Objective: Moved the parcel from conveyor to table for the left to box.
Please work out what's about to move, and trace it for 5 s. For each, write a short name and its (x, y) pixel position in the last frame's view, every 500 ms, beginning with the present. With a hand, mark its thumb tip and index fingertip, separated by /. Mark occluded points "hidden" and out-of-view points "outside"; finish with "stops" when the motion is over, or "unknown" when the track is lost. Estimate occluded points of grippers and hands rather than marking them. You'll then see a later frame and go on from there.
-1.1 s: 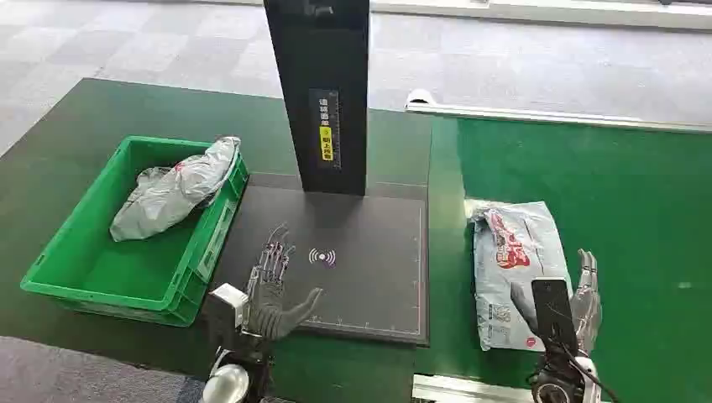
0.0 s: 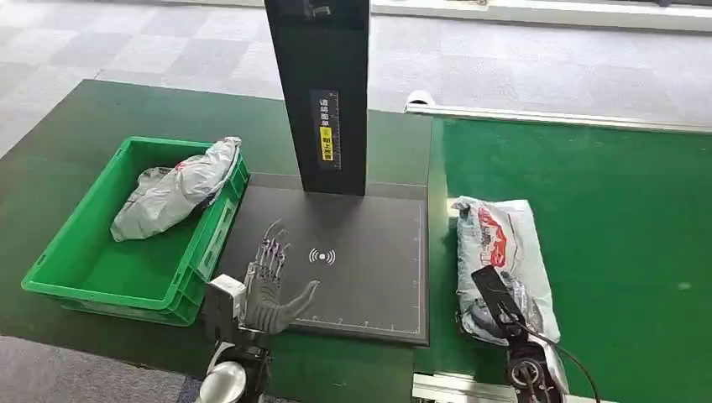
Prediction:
grey parcel with red print: (503, 273) (496, 271) (479, 217) (363, 237) (329, 268) (340, 284) (358, 288) (356, 312) (356, 312) (349, 312) (329, 306)
white parcel with black lettering: hidden hidden hidden hidden hidden (709, 227) (707, 226) (706, 226) (705, 234) (703, 240) (700, 243)
left robot hand: (316, 284)/(289, 245) (313, 284)/(286, 246) (292, 281)/(263, 241) (274, 273)/(242, 232) (266, 268)/(232, 229) (277, 272)/(241, 229) (340, 294)/(309, 231) (390, 323)/(383, 249) (404, 327)/(410, 296) (399, 321)/(407, 303) (362, 298)/(366, 282)
right robot hand: (474, 310)/(506, 278) (479, 300)/(509, 282) (472, 276)/(494, 248) (399, 302)/(402, 262) (375, 324)/(376, 268) (390, 320)/(417, 235) (452, 286)/(532, 213) (547, 272)/(647, 229) (557, 259)/(647, 221) (553, 255)/(637, 221) (549, 256)/(630, 223)

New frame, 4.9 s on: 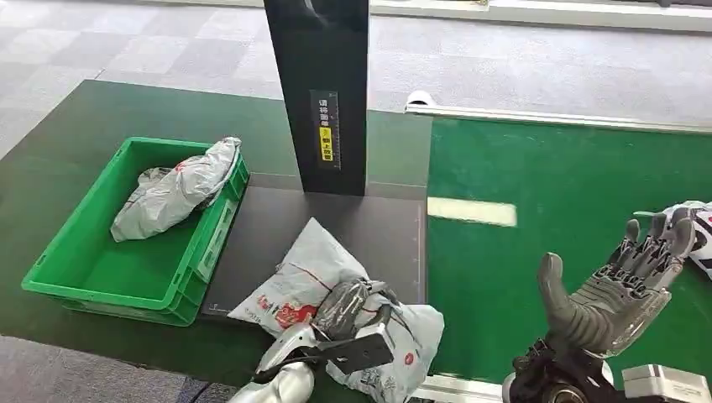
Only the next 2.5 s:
grey parcel with red print: (343, 314) (273, 275) (178, 167) (158, 173) (150, 179) (147, 191)
white parcel with black lettering: (701, 243) (698, 244) (692, 247) (689, 248) (683, 250) (679, 250)
left robot hand: (386, 314)/(396, 297) (264, 234)/(247, 220) (185, 120)/(162, 106) (152, 125)/(126, 114) (154, 128)/(117, 114) (168, 132)/(105, 99)
right robot hand: (551, 255)/(633, 222) (542, 259)/(616, 229) (511, 245)/(565, 217) (508, 250)/(560, 225) (508, 253)/(559, 229) (507, 257)/(556, 235)

